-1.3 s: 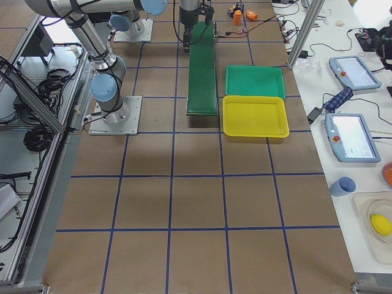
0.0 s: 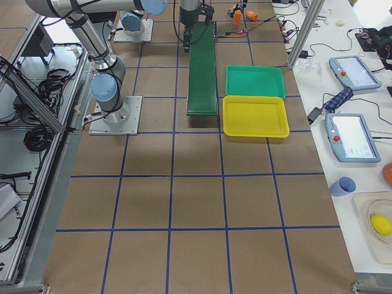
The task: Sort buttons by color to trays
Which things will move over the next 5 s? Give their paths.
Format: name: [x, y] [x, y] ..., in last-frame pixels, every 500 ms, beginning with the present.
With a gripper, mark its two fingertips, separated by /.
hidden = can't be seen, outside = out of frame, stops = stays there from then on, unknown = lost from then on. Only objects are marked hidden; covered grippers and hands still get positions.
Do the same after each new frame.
plain orange cylinder: [237, 18] [237, 18] [236, 19] [233, 19] [222, 21] [211, 22] [202, 23] [199, 26] [195, 30] [193, 33] [194, 36]
robot's left gripper: [246, 2]/[244, 8] [244, 10]/[242, 16] [239, 15]/[238, 21] [236, 16]/[235, 19] [221, 13]/[221, 16] [207, 15]/[207, 18] [205, 19]/[205, 23] [207, 14]/[207, 21] [223, 3]/[223, 10] [238, 1]/[238, 8] [248, 1]/[247, 7]
robot's right gripper: [189, 40]/[187, 52] [188, 40]/[186, 52] [188, 41]/[185, 53] [187, 41]/[184, 53] [183, 43]/[180, 55] stops

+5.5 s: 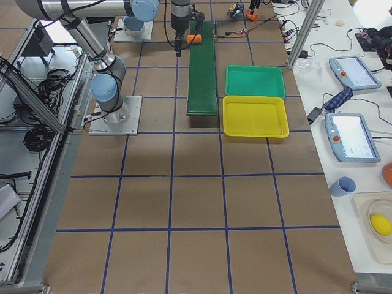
plain orange cylinder: [194, 39] [194, 40] [194, 42] [194, 44] [194, 46] [194, 48] [194, 49] [194, 51] [194, 53] [194, 54] [194, 56]
orange cylinder with white print: [251, 15] [249, 13] [247, 11] [239, 12] [228, 16] [217, 20] [207, 25] [202, 28] [199, 32] [200, 32] [202, 33]
robot's left gripper: [257, 10]/[252, 15] [256, 17]/[251, 21] [253, 16]/[250, 18] [244, 11]/[240, 12] [228, 11]/[223, 11] [219, 22]/[213, 21] [209, 27]/[203, 27] [204, 31]/[198, 30] [206, 30]/[195, 29] [218, 15]/[206, 16] [231, 5]/[222, 8]

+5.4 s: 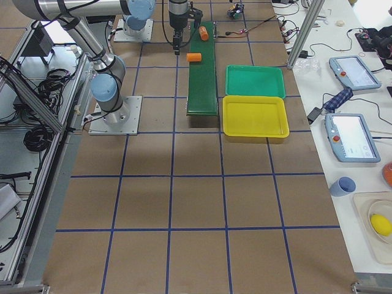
plain orange cylinder: [194, 58] [194, 59] [194, 61] [194, 62] [194, 65] [194, 67] [194, 69] [194, 70] [194, 72] [194, 74] [194, 77]
orange cylinder with white print: [203, 34] [203, 35] [202, 37] [202, 38] [202, 40] [202, 42] [202, 43] [202, 45] [202, 47] [202, 48] [202, 50]
green push button: [232, 13] [232, 13] [232, 13] [232, 13] [232, 13] [232, 14] [226, 15] [216, 17] [206, 19] [202, 25] [202, 31]
robot's left gripper: [237, 0]/[231, 4] outside/[236, 4] [237, 5]/[234, 10] [233, 10]/[230, 14] [232, 12]/[229, 15] [232, 13]/[229, 16] [232, 14]/[230, 15] [225, 11]/[224, 12] [207, 16]/[207, 17] [202, 23]/[201, 25] [206, 18]/[205, 24]

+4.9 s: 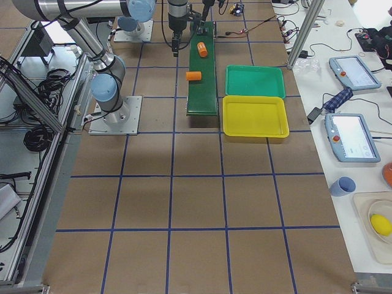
plain orange cylinder: [194, 76] [194, 78] [194, 80] [194, 82] [194, 84] [194, 86] [193, 88] [193, 91] [193, 93] [193, 95] [193, 96]
orange cylinder with white print: [202, 50] [202, 51] [202, 53] [202, 55] [202, 57] [202, 59] [202, 60] [202, 62] [202, 64] [202, 66] [202, 68]
green push button: [202, 31] [202, 33] [202, 35] [202, 36] [202, 38] [202, 40] [202, 41] [202, 43] [202, 44] [202, 46] [202, 48]
robot's left gripper: [204, 22]/[202, 26] [217, 8]/[216, 13] [230, 6]/[227, 11] [240, 9]/[235, 14] [241, 11]/[235, 16] stops
robot's right gripper: [179, 44]/[176, 57] [179, 44]/[176, 57] [179, 45]/[176, 57] [179, 45]/[176, 57] [186, 45]/[183, 57] [195, 50]/[193, 62] stops

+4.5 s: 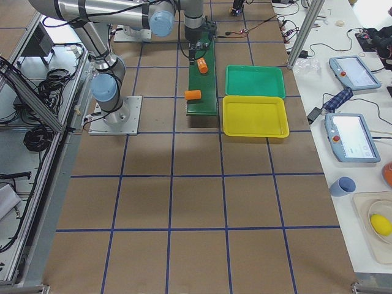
orange cylinder with white print: [202, 66] [202, 68] [202, 69] [202, 72] [202, 74] [202, 76] [202, 79] [202, 81] [202, 83] [202, 85] [202, 88]
green push button: [202, 46] [202, 48] [202, 50] [202, 52] [202, 53] [202, 55] [202, 57] [202, 59] [202, 61] [202, 63] [202, 65]
yellow push button: [235, 12] [235, 12] [234, 11] [229, 8] [214, 16] hidden hidden hidden hidden hidden hidden
robot's left gripper: [240, 11]/[235, 15] [239, 12]/[235, 16] [237, 13]/[235, 15] [231, 10]/[229, 11] [216, 16]/[215, 18] [208, 25]/[207, 27] [207, 25]/[206, 29] [221, 10]/[221, 16] [236, 3]/[234, 8] [241, 5]/[239, 9] [241, 8]/[238, 13]
robot's right gripper: [194, 52]/[192, 65] [193, 52]/[192, 64] [193, 52]/[192, 64] [193, 52]/[192, 64] [195, 54]/[193, 66] [199, 52]/[198, 65] [202, 49]/[201, 61] [203, 49]/[202, 60] [203, 50]/[201, 60] [205, 57]/[203, 67] [204, 62]/[202, 71]

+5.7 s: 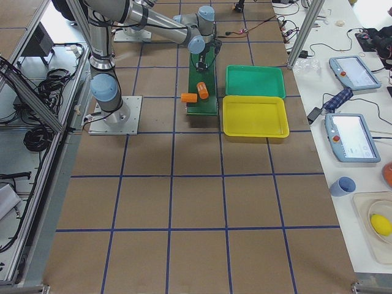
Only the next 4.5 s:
orange cylinder with white print: [202, 91] [202, 93] [202, 95] [202, 98] [203, 100] [203, 103] [203, 105] [203, 108] [207, 119] [211, 131]
green push button: [202, 67] [218, 65] [233, 67] [242, 74] [243, 83] stops
robot's left gripper: [241, 9]/[239, 14] [240, 12]/[239, 16] [239, 11]/[239, 14] [240, 7]/[239, 12] [239, 11]/[239, 16] [236, 14]/[236, 16] [226, 9]/[226, 10] [210, 16]/[210, 17] [208, 24]/[208, 26] [208, 23]/[209, 27]
robot's right gripper: [201, 67]/[201, 71] [216, 61]/[215, 66] [235, 67]/[235, 72] [243, 74]/[242, 78] [245, 74]/[244, 82] [239, 61]/[237, 72] [226, 50]/[223, 60] [220, 49]/[216, 59] [217, 49]/[214, 59] [216, 50]/[213, 60]

